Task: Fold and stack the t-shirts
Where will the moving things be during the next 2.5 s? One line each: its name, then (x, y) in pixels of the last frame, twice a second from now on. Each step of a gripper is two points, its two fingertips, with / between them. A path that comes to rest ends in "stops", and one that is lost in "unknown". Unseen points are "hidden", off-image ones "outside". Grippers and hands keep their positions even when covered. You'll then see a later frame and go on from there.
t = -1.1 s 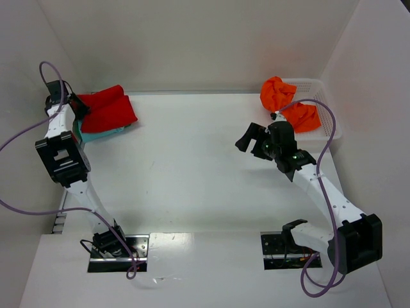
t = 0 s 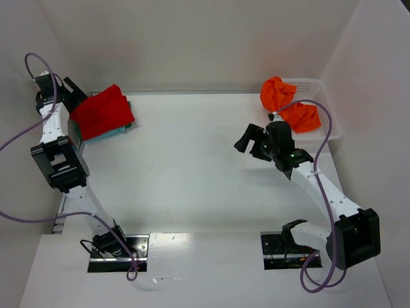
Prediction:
left gripper: (66, 78)/(86, 98) (108, 63)/(121, 86) (119, 94)/(123, 102) (116, 79)/(125, 95) (136, 51)/(151, 74) (165, 78)/(177, 102)
right gripper: (237, 148)/(252, 154) (238, 147)/(253, 153) (238, 146)/(253, 153) (255, 119)/(268, 125) (289, 97)/(300, 105) (291, 107)/(302, 114)

